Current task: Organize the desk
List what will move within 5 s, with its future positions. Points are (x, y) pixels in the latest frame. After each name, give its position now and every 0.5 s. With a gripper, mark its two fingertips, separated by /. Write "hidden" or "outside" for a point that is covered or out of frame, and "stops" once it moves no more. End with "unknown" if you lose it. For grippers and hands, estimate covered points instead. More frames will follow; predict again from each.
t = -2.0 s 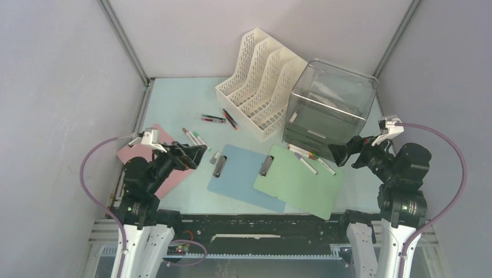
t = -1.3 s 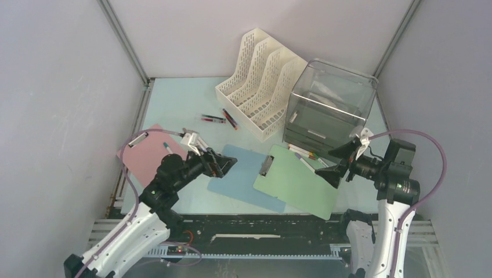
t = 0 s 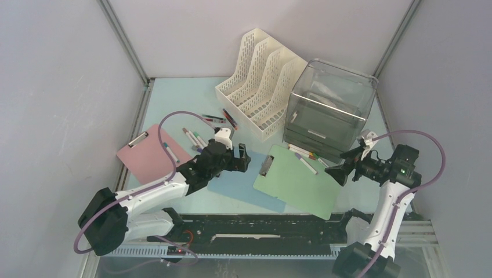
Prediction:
robot's left gripper: (230, 155)/(249, 158) (232, 157)/(251, 161) (235, 155)/(253, 159) (254, 159)/(266, 161) (260, 164)/(265, 165) (259, 168)/(263, 169) (263, 166)/(266, 167) (265, 166)/(265, 166) (260, 160)/(260, 160) (257, 160)/(258, 160) (255, 161)/(265, 166)
robot's right gripper: (326, 168)/(339, 155) (327, 168)/(341, 155) (321, 172)/(333, 156) (317, 174)/(328, 158) (317, 175)/(328, 159) (316, 176)/(326, 160) (316, 176)/(326, 160) (316, 176)/(326, 160) (314, 176)/(325, 160) (305, 185)/(310, 166) (301, 189)/(305, 169)

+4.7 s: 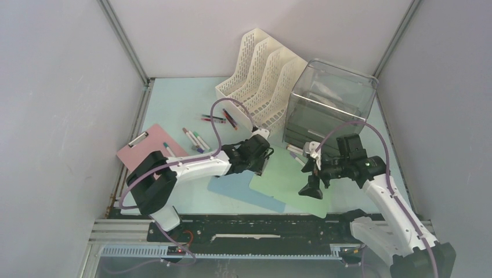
robot's left gripper: (252, 161)/(261, 165) (257, 162)/(263, 164) (261, 162)/(263, 163) (257, 159)/(257, 159) (253, 153)/(253, 153) (242, 164)/(254, 168) (244, 162)/(256, 165) (248, 160)/(255, 162) (251, 160)/(255, 161) stops
robot's right gripper: (299, 191)/(302, 171) (303, 187)/(307, 167) (303, 187)/(308, 167) (302, 188)/(306, 168) (292, 193)/(293, 172) (287, 195)/(287, 174) (286, 190)/(289, 174) stops

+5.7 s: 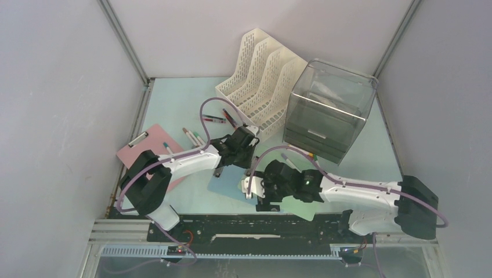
robot's left gripper: (247, 163)/(250, 164) (247, 166)/(250, 167) (249, 161)/(253, 163) (252, 161)/(252, 161) (251, 154)/(251, 154) (255, 160)/(258, 161) (257, 164)/(258, 164) (256, 162)/(256, 162) (254, 158)/(254, 158) stops
robot's right gripper: (262, 205)/(260, 184) (262, 204)/(262, 181) (262, 203)/(262, 181) (264, 202)/(264, 179) (266, 201)/(265, 178) (266, 195)/(267, 171) (267, 196)/(267, 173) (267, 199)/(266, 175) (254, 200)/(256, 177) (244, 198)/(248, 180) (253, 190)/(253, 186)

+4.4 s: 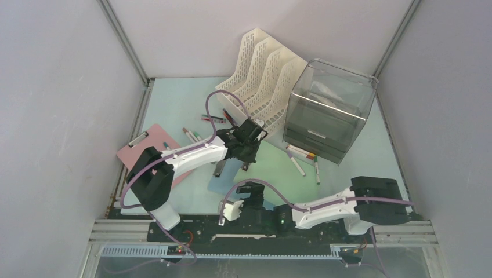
green clipboard: (281, 177) (281, 177) (278, 177) (276, 176) (274, 173) (274, 173) (274, 173) (273, 168) (261, 158) (247, 149) (235, 129)
robot's left gripper: (252, 160)/(252, 160) (252, 159)/(252, 159) (248, 156)/(251, 157) (222, 149)/(242, 152) (216, 164)/(229, 157) (227, 175)/(235, 162) (242, 172)/(245, 166) (245, 168)/(245, 168) (233, 165)/(233, 165) (228, 154)/(228, 154) (215, 119)/(215, 119)
robot's right gripper: (243, 200)/(247, 180) (252, 192)/(253, 182) (253, 189)/(253, 189) (251, 184)/(251, 184) (252, 176)/(252, 176) (253, 176)/(253, 176) (253, 176)/(253, 176) (249, 186)/(253, 176) (254, 191)/(259, 168) (280, 187)/(282, 164) (289, 177)/(294, 155)

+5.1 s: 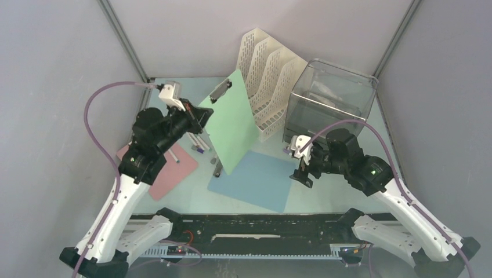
green clipboard: (231, 122) (221, 97) (217, 85) (211, 46) (215, 48) (223, 45) (230, 46) (237, 48) (240, 52) (239, 58) (239, 59)
robot's left gripper: (212, 109)/(212, 109) (202, 74)/(202, 74) (201, 57)/(201, 57) (195, 21)/(195, 21) (207, 18)/(207, 18) (215, 16)/(215, 16) (227, 20)/(227, 20) (231, 24)/(231, 24) (231, 36)/(231, 36) (219, 43)/(232, 48) (190, 50)/(208, 50)
robot's right gripper: (291, 175)/(297, 154) (294, 178)/(299, 156) (296, 176)/(303, 155) stops

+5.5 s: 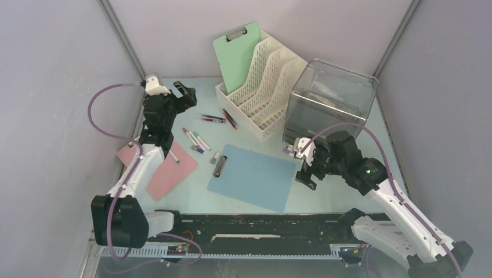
robot's left gripper: (174, 96)/(193, 89) (150, 136)/(163, 119) (139, 146)/(144, 128) (139, 146)/(137, 135) (142, 149)/(140, 140) (139, 145)/(138, 139) (142, 144)/(141, 140) (141, 148)/(140, 145) (141, 147)/(141, 147) (146, 150)/(145, 148) (152, 150)/(149, 141)
robot's right gripper: (296, 178)/(303, 156) (293, 188)/(297, 165) (293, 189)/(297, 166) (298, 183)/(305, 163) stops

